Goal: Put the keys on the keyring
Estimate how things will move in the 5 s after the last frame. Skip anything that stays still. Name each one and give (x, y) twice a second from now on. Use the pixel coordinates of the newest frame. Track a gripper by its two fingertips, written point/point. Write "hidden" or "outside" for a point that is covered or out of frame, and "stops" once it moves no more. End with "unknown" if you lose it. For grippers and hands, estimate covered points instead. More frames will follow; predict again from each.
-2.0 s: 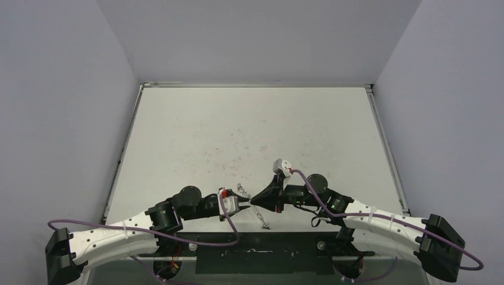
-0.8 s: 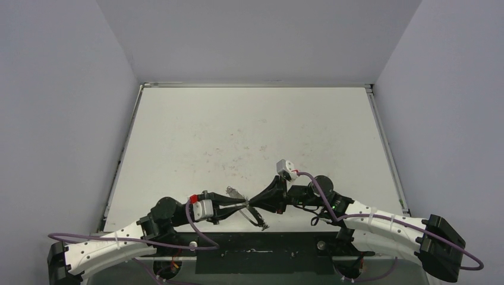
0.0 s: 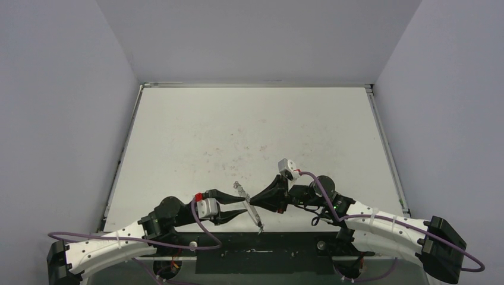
large metal keyring plate: (249, 205) (249, 205) (248, 206) (245, 208) (242, 212) (240, 216) stops
key with blue tag: hidden hidden (247, 195) (245, 196) (244, 204) (243, 212) stops
key with green tag: (261, 231) (260, 231) (257, 234) (261, 231) (263, 230) (261, 232) (260, 236) (259, 239) (256, 242) (258, 238) (259, 235)
robot's left gripper: (245, 199)/(247, 208) (248, 196)/(250, 209) (249, 200)/(250, 205) (249, 203)/(249, 205) (246, 205)/(246, 207) (240, 212)/(240, 214) (241, 217)/(241, 219) (241, 218)/(241, 220) (241, 218)/(241, 220) (240, 217)/(240, 219) (240, 212)/(240, 214)
robot's right gripper: (250, 201)/(250, 200) (250, 201)/(250, 199) (250, 202)/(250, 201) (250, 202)/(250, 200) (251, 207)/(252, 193) (250, 207)/(250, 196) (245, 214)/(242, 204) (244, 220)/(241, 213) (243, 222)/(241, 216) (243, 220)/(243, 218) (246, 215)/(245, 213)

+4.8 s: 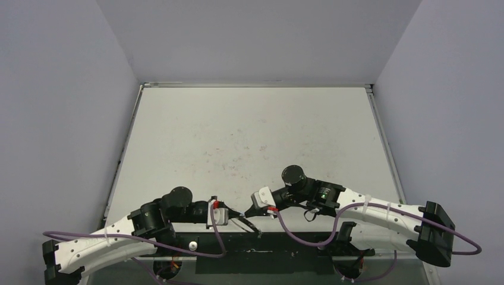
robot's left gripper: (240, 214)/(240, 216) (240, 211)/(240, 213) (240, 209)/(241, 211) (240, 207)/(240, 209) (240, 205)/(240, 207) (240, 205)/(240, 207) (240, 206)/(240, 208) (241, 206)/(241, 208) (240, 204)/(240, 210) (242, 204)/(243, 210) (244, 206)/(245, 211)
robot's right gripper: (245, 216)/(244, 214) (247, 216)/(247, 214) (251, 216)/(249, 209) (247, 207)/(247, 188) (241, 205)/(242, 194) (240, 206)/(240, 199) (243, 210)/(242, 200) (242, 210)/(242, 206) (245, 209)/(245, 208) stops

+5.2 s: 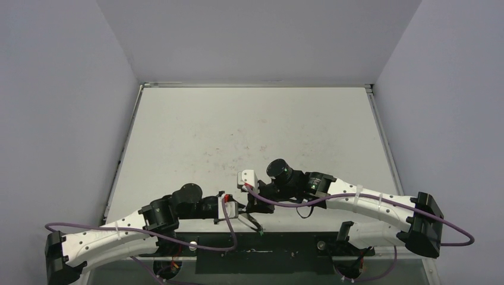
key with green tag: (261, 232) (270, 216) (265, 218) (262, 215) (261, 218) (270, 217) (267, 219) (266, 219) (264, 217) stops
robot's left gripper: (245, 207)/(246, 211) (245, 206)/(245, 208) (244, 203)/(244, 205) (244, 202)/(244, 204) stops
robot's right gripper: (246, 211)/(246, 210) (245, 211)/(245, 200) (247, 206)/(248, 193) (247, 202)/(247, 196) (247, 202)/(248, 191) (247, 195)/(249, 186) (240, 198)/(241, 195) (246, 199)/(249, 186) (247, 202)/(249, 191) (242, 200)/(242, 198) (241, 202)/(241, 200)

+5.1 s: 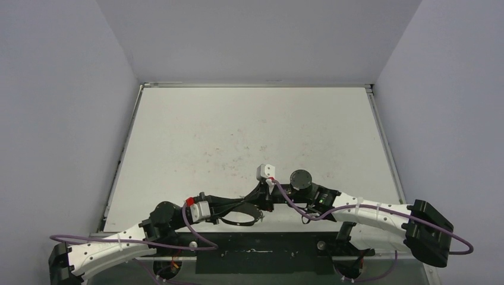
large metal keyring plate: (239, 211) (240, 207) (239, 204) (239, 192) (234, 163) (244, 164) (242, 172) (239, 180) stops
key with blue tag: hidden hidden hidden hidden hidden (243, 159) (239, 171) (235, 183) stops
key with green tag: (261, 218) (261, 220) (260, 215) (258, 197) (248, 157) hidden hidden (251, 203) stops
robot's left gripper: (243, 199)/(244, 201) (241, 201)/(242, 203) (241, 199)/(241, 200) (237, 182)/(238, 183) (236, 147)/(237, 148) (239, 166)/(240, 167) (226, 173)/(236, 184) (212, 183)/(232, 191) (219, 183)/(238, 188) (216, 158)/(233, 161) (170, 145)/(195, 146)
robot's right gripper: (242, 201)/(242, 199) (256, 196)/(266, 170) (269, 178)/(289, 163) (272, 177)/(293, 169) (271, 177)/(292, 172) (275, 178)/(295, 174) (267, 183)/(287, 179) (260, 187)/(280, 182) (261, 182)/(280, 179) (291, 163)/(312, 164) (328, 153)/(352, 158)

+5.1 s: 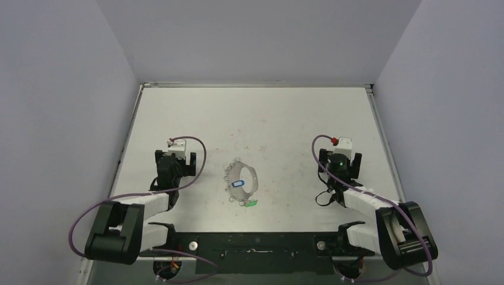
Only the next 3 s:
robot's left gripper: (167, 158)/(191, 160) (163, 153)/(186, 154) (161, 150)/(184, 149) stops
robot's right gripper: (328, 161)/(352, 164) (332, 153)/(355, 159) (330, 143)/(353, 148) stops

